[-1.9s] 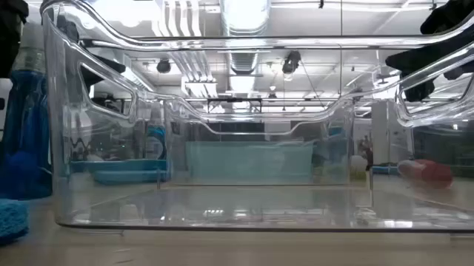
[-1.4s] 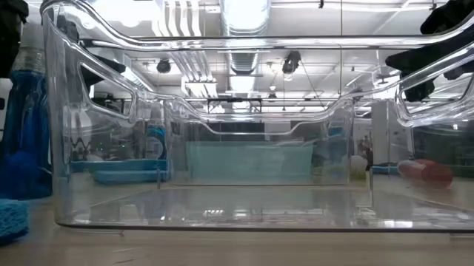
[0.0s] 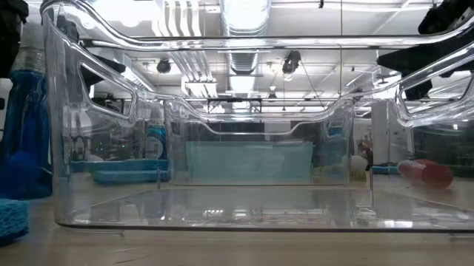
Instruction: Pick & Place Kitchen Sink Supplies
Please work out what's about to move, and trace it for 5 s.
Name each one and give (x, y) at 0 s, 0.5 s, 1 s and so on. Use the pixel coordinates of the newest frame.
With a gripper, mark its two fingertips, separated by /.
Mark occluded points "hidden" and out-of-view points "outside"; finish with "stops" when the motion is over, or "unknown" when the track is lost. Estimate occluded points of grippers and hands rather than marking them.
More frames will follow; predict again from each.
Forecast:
robot's right gripper: (378, 58)/(378, 58) (377, 27)/(377, 27) (355, 14)/(355, 15) (341, 45)/(354, 54) (326, 79)/(342, 85) (321, 103)/(340, 106) (323, 110)/(341, 111) (327, 103)/(344, 103) (326, 116)/(344, 116) (330, 120)/(341, 120) (332, 118)/(339, 117)

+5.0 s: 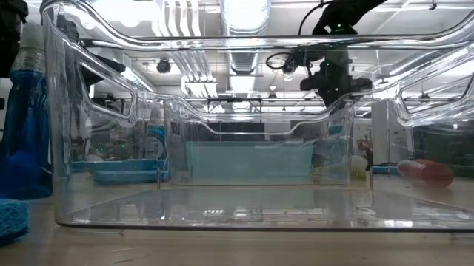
blue dish soap bottle: (333, 143) (319, 123) (305, 108) (287, 106) (275, 120) (275, 136) (274, 139) stops
robot's left gripper: (126, 74)/(126, 73) (126, 74)/(126, 73) (126, 74)/(125, 73) (126, 74)/(125, 73) (126, 74)/(125, 73) (126, 74)/(125, 73) (126, 74)/(125, 73) (126, 74)/(125, 73) (126, 73)/(126, 73) (118, 28)/(118, 28) (111, 24)/(111, 23)
robot's right gripper: (332, 118)/(339, 117) (320, 100)/(328, 101) (303, 78)/(311, 80) (288, 81)/(295, 84) (274, 94)/(281, 96) (269, 108)/(275, 110) (270, 116)/(277, 117) (270, 118)/(279, 119) (270, 106)/(283, 109) (257, 72)/(271, 79) (257, 68)/(270, 75)

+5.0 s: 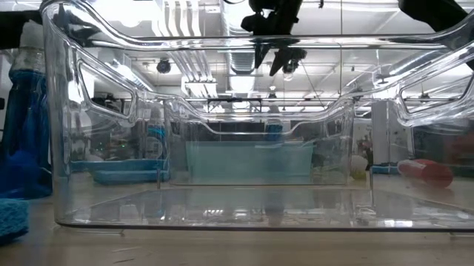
blue dish soap bottle: (155, 141) (155, 141) (155, 141) (155, 141) (155, 141) (155, 141) (155, 141) (155, 141) (155, 141) (156, 141) (158, 132)
robot's left gripper: (111, 24)/(111, 23) (126, 30)/(124, 17) (136, 51)/(147, 35) (151, 68)/(166, 57) (151, 81)/(166, 75) (150, 99)/(164, 97) (148, 106)/(165, 105) (143, 115)/(159, 116) (148, 115)/(162, 114) (152, 115)/(159, 114) (157, 104)/(165, 103)
robot's right gripper: (257, 68)/(270, 75) (247, 56)/(260, 66) (232, 23)/(241, 34) (232, 5)/(240, 18) outside outside outside stops

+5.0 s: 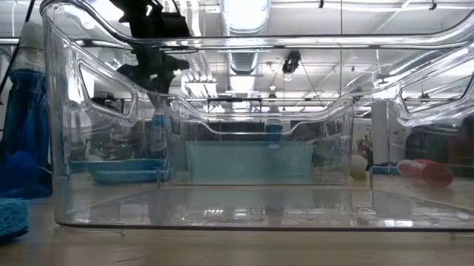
blue dish soap bottle: (158, 132) (175, 133) (191, 134) (208, 136) (211, 141) stops
robot's left gripper: (157, 104)/(165, 103) (179, 74)/(186, 71) (196, 80)/(204, 76) (201, 108)/(209, 105) (205, 116)/(213, 114) (209, 113)/(217, 111) (207, 113)/(220, 109) (212, 99)/(225, 95) (209, 71)/(221, 63) (208, 49)/(219, 39) (211, 35)/(222, 21)
robot's right gripper: outside outside outside outside outside outside outside outside outside/(275, 4) outside/(339, 13) outside

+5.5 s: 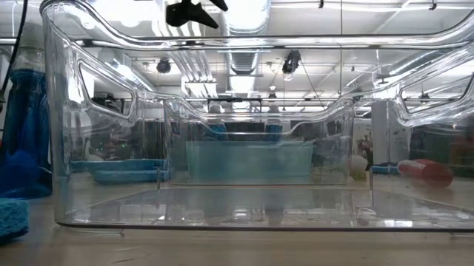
robot's left gripper: (216, 26)/(225, 10) (217, 25)/(226, 9) (215, 29)/(224, 13) (215, 29)/(223, 14) (215, 29)/(223, 14) (215, 29)/(223, 14) (214, 29)/(223, 14) (214, 30)/(222, 15) (210, 32)/(219, 18) (207, 35)/(215, 21) (207, 35)/(215, 20)
robot's right gripper: outside outside outside outside outside outside outside outside outside (372, 1)/(384, 11) (320, 23)/(330, 29)

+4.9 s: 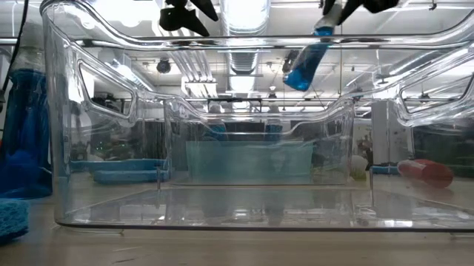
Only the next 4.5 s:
blue dish soap bottle: (313, 52) (298, 74) (284, 96) (273, 117) (280, 134) (287, 141) stops
robot's left gripper: (207, 35)/(215, 20) (205, 35)/(214, 21) (195, 20)/(202, 5) (192, 15)/outside (192, 15)/outside (193, 15)/outside (193, 15)/outside (189, 16)/outside (168, 1)/outside outside
robot's right gripper: (324, 17)/(335, 24) (289, 37)/(298, 43) (278, 62)/(287, 66) (275, 83)/(282, 86) (281, 98)/(286, 101) (289, 108)/(295, 110) (285, 99)/(295, 104) (271, 65)/(285, 74) (258, 26)/(270, 40) outside/(271, 13)

